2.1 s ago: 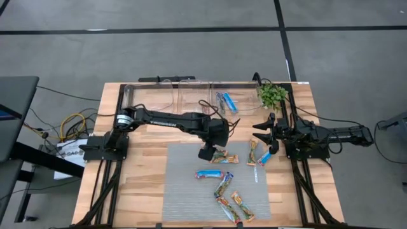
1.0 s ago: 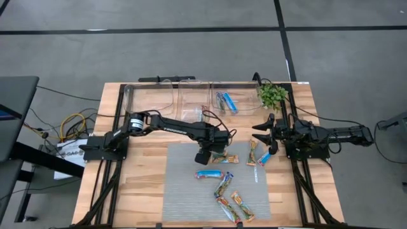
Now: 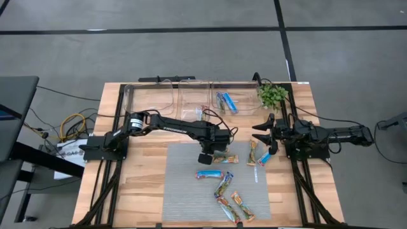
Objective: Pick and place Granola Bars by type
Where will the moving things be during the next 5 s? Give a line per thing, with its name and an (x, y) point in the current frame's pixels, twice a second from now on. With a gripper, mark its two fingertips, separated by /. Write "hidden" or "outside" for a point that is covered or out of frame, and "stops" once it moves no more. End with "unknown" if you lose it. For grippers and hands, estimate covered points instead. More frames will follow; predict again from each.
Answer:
green and red granola bar: (215, 149) (202, 133) (189, 117) (162, 99) hidden (152, 105) stops
robot's left gripper: (212, 148)/(211, 150) (215, 140)/(214, 143) (190, 124)/(190, 127) (161, 103)/(162, 105) (146, 95)/(148, 97) (146, 95)/(151, 99) (158, 99)/(162, 104) (177, 119)/(178, 126) (178, 151)/(176, 158) (192, 161)/(190, 167) (206, 167)/(206, 173)

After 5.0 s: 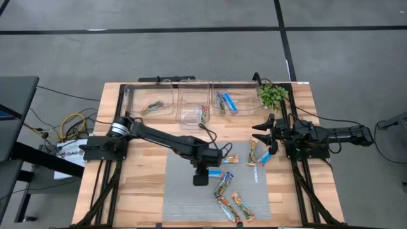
blue and red granola bar: (209, 174) (209, 174) (209, 174) (209, 174) (212, 159) (209, 125) (199, 104) (195, 106) (191, 107) stops
robot's left gripper: (206, 167)/(206, 173) (206, 170)/(206, 177) (205, 173)/(205, 180) (206, 175)/(205, 176) (211, 164)/(211, 166) (211, 123)/(212, 125) (195, 100)/(196, 101) (190, 97)/(191, 99) (195, 107)/(196, 110) (207, 132)/(207, 136) (208, 151)/(207, 156)

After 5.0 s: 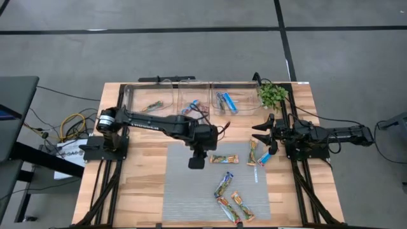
green and orange granola bar: (224, 159) (224, 159) (224, 159) (224, 159) (224, 159) (224, 159) (219, 149) (197, 129) (174, 109) (152, 88) (157, 98)
robot's left gripper: (208, 151)/(207, 156) (214, 152)/(213, 162) (225, 154)/(224, 164) (223, 155)/(221, 164) (221, 156)/(220, 163) (221, 157)/(220, 159) (215, 150)/(215, 152) (194, 128)/(194, 130) (162, 99)/(163, 100) (148, 92)/(149, 93) (155, 101)/(156, 102)

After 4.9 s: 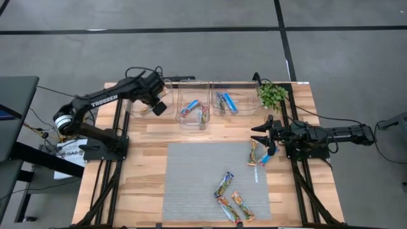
green and orange granola bar: (158, 96) (155, 104) (161, 107) hidden hidden hidden hidden (162, 108) stops
robot's left gripper: (155, 99)/(156, 101) (153, 105)/(155, 106) (155, 102)/(159, 106) (177, 85)/(179, 92) (195, 118)/(193, 125) (206, 157)/(205, 164) (214, 179)/(217, 183) (225, 171)/(229, 176) (222, 178)/(227, 184) (223, 188)/(227, 194) (218, 183)/(222, 189)

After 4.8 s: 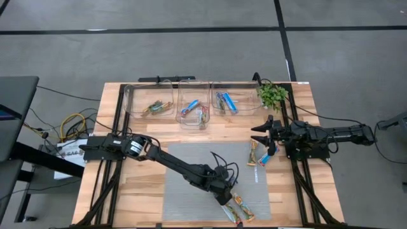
green and blue granola bar: (225, 186) (226, 189) (230, 185) (234, 158) (228, 128) (228, 104) (232, 89) (232, 97) (230, 99) stops
robot's left gripper: (219, 184)/(223, 189) (219, 187)/(222, 190) (226, 185)/(226, 185) (231, 161)/(231, 161) (224, 130)/(224, 130) (220, 97)/(220, 97) (230, 89)/(230, 89) (230, 97)/(230, 97) (228, 94)/(230, 98) (224, 109)/(226, 115) (224, 144)/(224, 149)

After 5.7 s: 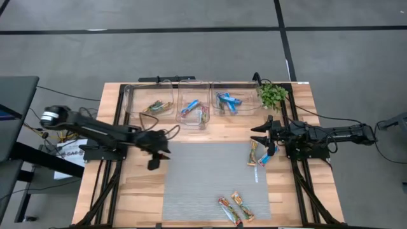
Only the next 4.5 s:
robot's left gripper: (172, 153)/(171, 158) (163, 151)/(162, 156) (160, 147)/(159, 152) (159, 139)/(158, 145) (159, 135)/(158, 141) stops
robot's right gripper: (250, 137)/(251, 130) (250, 137)/(251, 130) (250, 137)/(251, 130) (250, 137)/(251, 130) (250, 137)/(251, 130) (250, 137)/(251, 130) (250, 137)/(251, 130) (252, 131)/(251, 130) (249, 143)/(250, 138) (244, 178)/(247, 170)

